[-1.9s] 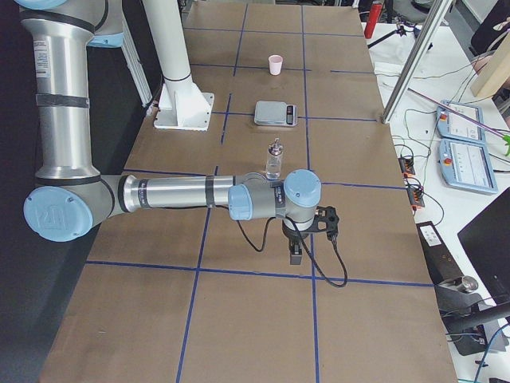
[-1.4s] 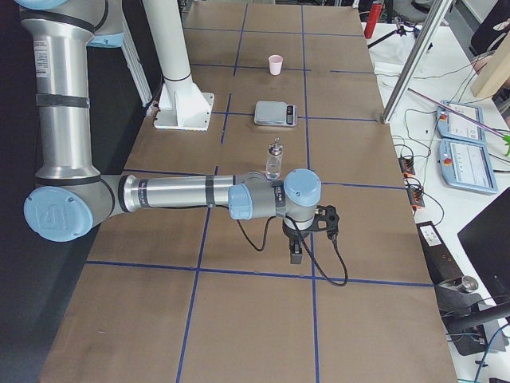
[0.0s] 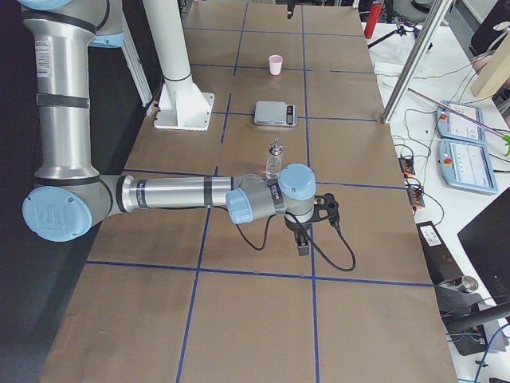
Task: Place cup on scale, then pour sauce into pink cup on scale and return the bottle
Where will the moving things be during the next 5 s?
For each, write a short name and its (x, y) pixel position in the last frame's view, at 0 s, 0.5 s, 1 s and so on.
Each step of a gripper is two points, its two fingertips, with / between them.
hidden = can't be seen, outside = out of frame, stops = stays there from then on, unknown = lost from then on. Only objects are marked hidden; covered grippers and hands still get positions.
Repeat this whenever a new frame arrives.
pink cup: (276, 65) (276, 65) (276, 65) (276, 65) (275, 65) (277, 67) (284, 72) (278, 88) (273, 100) stops
robot's left gripper: (291, 19)/(289, 22) (285, 40)/(282, 44) (281, 48)/(279, 53) (278, 53)/(276, 58) (275, 58)/(273, 62) (275, 62)/(275, 62) (282, 69)/(282, 69) (278, 88)/(278, 88) (269, 98)/(269, 98) stops
robot's right gripper: (297, 224)/(302, 250) (295, 222)/(301, 248) (295, 223)/(301, 249) (295, 222)/(300, 248) (295, 222)/(300, 248) (295, 222)/(300, 248) (295, 221)/(300, 247) (294, 216)/(300, 242) (293, 213)/(299, 239) stops

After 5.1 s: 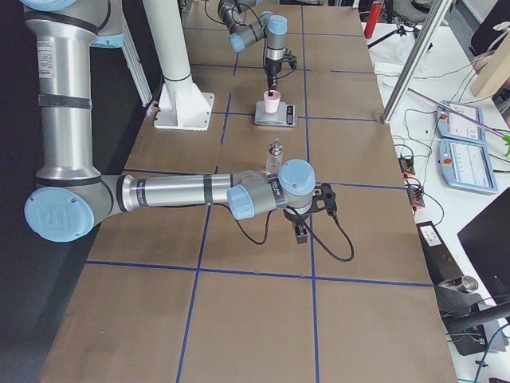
robot's left gripper: (269, 98)/(269, 98) (269, 98)/(269, 99) (269, 93)/(270, 97) (280, 75)/(282, 79) (289, 65)/(292, 68) (295, 59)/(298, 63) (309, 37)/(309, 42) (311, 21)/(308, 27) (312, 16)/(306, 25) stops
robot's right gripper: (293, 211)/(299, 237) (293, 211)/(299, 237) (293, 201)/(300, 226) (289, 161)/(294, 185) (278, 126)/(281, 148) (260, 121)/(261, 141) (249, 130)/(249, 148) (256, 138)/(256, 154) (262, 148)/(261, 164) (265, 151)/(264, 167) (266, 153)/(265, 169)

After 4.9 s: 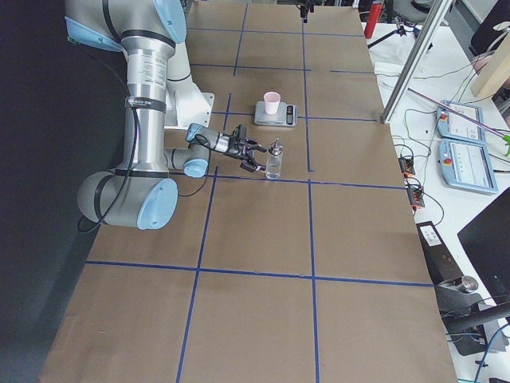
clear glass bottle with metal spout: (274, 161) (274, 161) (274, 161) (274, 161) (274, 161) (274, 160) (275, 159) (277, 147) (279, 133) (280, 121) (281, 114)
robot's right gripper: (266, 152)/(265, 169) (266, 153)/(266, 169) (268, 155)/(267, 171) (271, 157)/(270, 172) (273, 158)/(272, 173) (277, 158)/(276, 173) (279, 157)/(280, 170) (280, 152)/(282, 162) (283, 135)/(285, 144) (284, 123)/(286, 132) (285, 118)/(287, 124)

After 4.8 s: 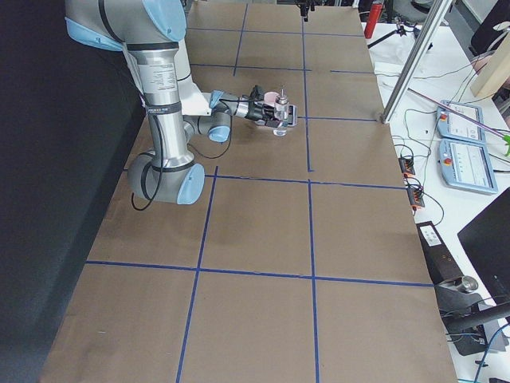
robot's right gripper: (285, 118)/(287, 125) (285, 121)/(288, 124) (286, 124)/(290, 121) (287, 122)/(291, 115) (285, 121)/(288, 113) (285, 119)/(288, 108) (286, 117)/(289, 104) (286, 114)/(289, 101) (286, 112)/(289, 98) (286, 113)/(289, 99) (285, 117)/(287, 105)

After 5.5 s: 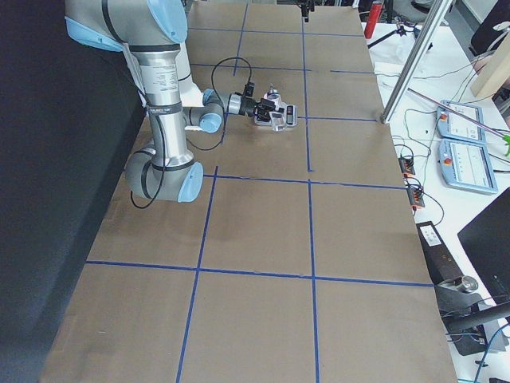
clear glass bottle with metal spout: (276, 110) (274, 109) (273, 107) (272, 112) (272, 134) (273, 150) (273, 154) (273, 157) stops
robot's right gripper: (281, 119)/(284, 112) (279, 114)/(281, 114) (278, 111)/(280, 115) (276, 115)/(277, 124) (276, 139)/(276, 149) (279, 153)/(278, 163) (279, 156)/(278, 167) (278, 157)/(277, 168) (278, 160)/(277, 170) (277, 159)/(275, 175) (277, 156)/(276, 171)

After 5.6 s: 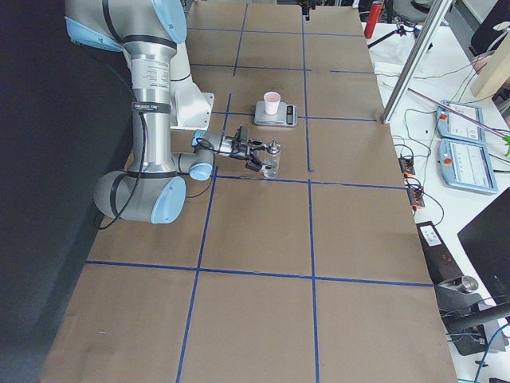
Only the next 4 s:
robot's left gripper: (313, 12)/(308, 22) (314, 11)/(308, 21) (314, 11)/(308, 21) (313, 11)/(308, 21) (313, 12)/(308, 22) (312, 13)/(307, 22) (316, 1)/(310, 9) outside outside
robot's right gripper: (271, 152)/(271, 167) (260, 152)/(261, 168) (251, 167)/(252, 184) (255, 178)/(256, 197) (275, 181)/(276, 199) (306, 189)/(310, 207) (322, 217)/(326, 238) (328, 231)/(334, 258) (301, 226)/(307, 254)

